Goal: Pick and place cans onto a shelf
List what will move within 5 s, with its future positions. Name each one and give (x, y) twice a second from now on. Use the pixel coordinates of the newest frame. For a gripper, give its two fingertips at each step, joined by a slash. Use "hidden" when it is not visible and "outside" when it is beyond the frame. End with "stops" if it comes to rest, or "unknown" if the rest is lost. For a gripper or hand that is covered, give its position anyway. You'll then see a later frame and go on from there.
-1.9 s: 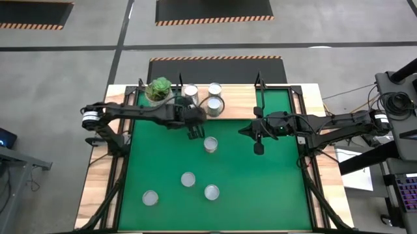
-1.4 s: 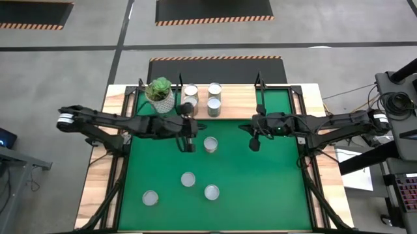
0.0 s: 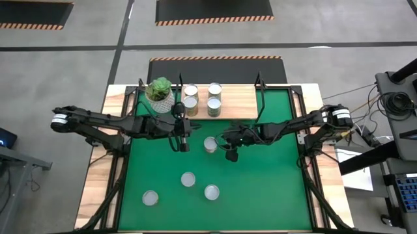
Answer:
small metal can: (210, 145) (210, 145) (209, 145) (219, 137) hidden hidden (233, 111) stops
robot's right gripper: (220, 145)/(221, 138) (215, 153)/(216, 139) (208, 151)/(210, 140) (218, 145)/(220, 133) (229, 118)/(237, 109) (228, 115)/(237, 107) (228, 112)/(238, 104) (234, 107)/(236, 104) (232, 108)/(232, 108) (233, 103)/(233, 103) (238, 98)/(238, 98)

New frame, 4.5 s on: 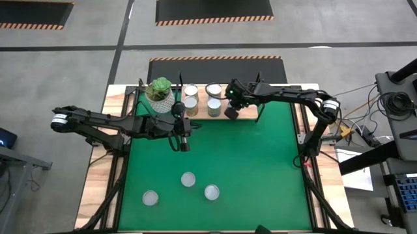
robot's left gripper: (201, 125)/(201, 125) (202, 125)/(202, 125) (201, 125)/(201, 125) (201, 125)/(201, 125) (201, 125)/(201, 125) (201, 125)/(201, 125) (201, 125)/(201, 125) (201, 125)/(201, 125) (202, 127)/(202, 127) (202, 148)/(202, 148) (203, 184)/(203, 184)
robot's right gripper: (233, 103)/(233, 103) (238, 98)/(238, 98) (241, 100)/(242, 100) (240, 108)/(240, 107) (238, 105)/(238, 105) (230, 103)/(230, 103) (231, 107)/(231, 107) (232, 107)/(232, 107) (229, 112)/(229, 112) (231, 163)/(231, 163) (234, 178)/(234, 178)

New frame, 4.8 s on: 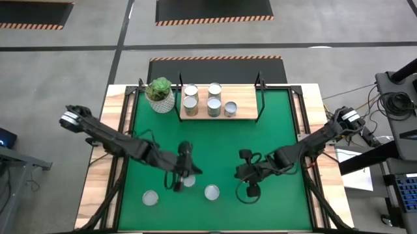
small metal can: (212, 192) (212, 192) (212, 192) (212, 192) (213, 191) (213, 186) (209, 181) (211, 182) (213, 181) stops
robot's left gripper: (202, 173)/(202, 173) (203, 199)/(203, 199) (207, 209)/(207, 209) (207, 202)/(207, 202) (207, 199)/(207, 199) (207, 183)/(207, 183) (201, 181)/(201, 181) (204, 186)/(204, 186) (203, 184)/(203, 184) (206, 173)/(206, 173) (205, 179)/(205, 179)
robot's right gripper: (235, 177)/(235, 177) (232, 179)/(232, 179) (225, 182)/(225, 182) (218, 178)/(218, 178) (216, 183)/(216, 183) (222, 186)/(222, 186) (226, 181)/(226, 181) (223, 184)/(223, 184) (219, 188)/(219, 188) (221, 188)/(221, 188) (221, 175)/(221, 175)

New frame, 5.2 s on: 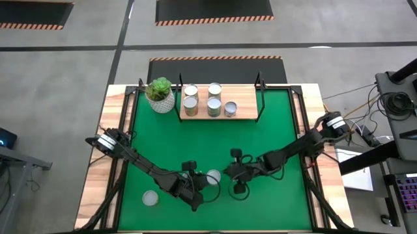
small metal can: (214, 177) (216, 177) (216, 177) (216, 177) (216, 177) (216, 177) (217, 176) (217, 175) (223, 157) (226, 115) (233, 87)
robot's left gripper: (205, 180)/(205, 180) (211, 183)/(211, 183) (210, 183)/(210, 183) (210, 182)/(210, 182) (210, 182)/(210, 182) (210, 182)/(210, 182) (210, 182)/(210, 182) (210, 182)/(210, 182) (206, 175)/(206, 175) (201, 157)/(201, 157) (199, 152)/(199, 152)
robot's right gripper: (222, 172)/(222, 172) (225, 185)/(225, 185) (227, 179)/(227, 179) (225, 182)/(225, 172) (221, 184)/(220, 167) (221, 185)/(219, 168) (220, 184)/(218, 168) (219, 183)/(217, 169) (226, 172)/(225, 158) (224, 121)/(226, 108) (235, 88)/(238, 78)

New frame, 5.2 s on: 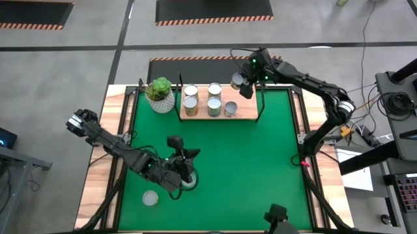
small metal can: (238, 81) (235, 85) (233, 92) (234, 93) (234, 94) (233, 95) (231, 98) stops
robot's left gripper: (200, 149)/(200, 149) (200, 148)/(200, 148) (200, 148)/(200, 148) (200, 148)/(200, 148) (200, 148)/(200, 148) (200, 148)/(200, 148) (200, 148)/(200, 148) (200, 148)/(200, 148) (200, 148)/(200, 148) (200, 148)/(200, 148) (197, 166)/(197, 166)
robot's right gripper: (237, 86)/(241, 76) (234, 90)/(238, 81) (232, 95)/(235, 86) (233, 96)/(237, 85) (242, 87)/(245, 80) (242, 85)/(243, 84) (237, 88)/(237, 88) (236, 89)/(236, 89) (231, 101)/(231, 101) (220, 149)/(220, 149) (217, 153)/(217, 153)

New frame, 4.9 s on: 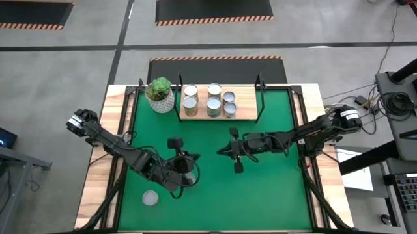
robot's left gripper: (200, 155)/(200, 155) (169, 200)/(169, 200) (154, 203)/(156, 206) (144, 194)/(154, 204) (145, 193)/(156, 204) (147, 194)/(155, 204) (177, 187)/(179, 193) (157, 192)/(163, 201) (157, 190)/(164, 201) (175, 190)/(177, 195) (202, 175)/(203, 181)
robot's right gripper: (217, 153)/(217, 153) (218, 154)/(218, 154) (219, 157)/(219, 157) (220, 162)/(220, 162) (220, 162)/(220, 162) (220, 162)/(220, 162) (224, 162)/(224, 162) (226, 164)/(226, 164) (226, 164)/(226, 164) (226, 164)/(226, 164) (228, 170)/(228, 170)

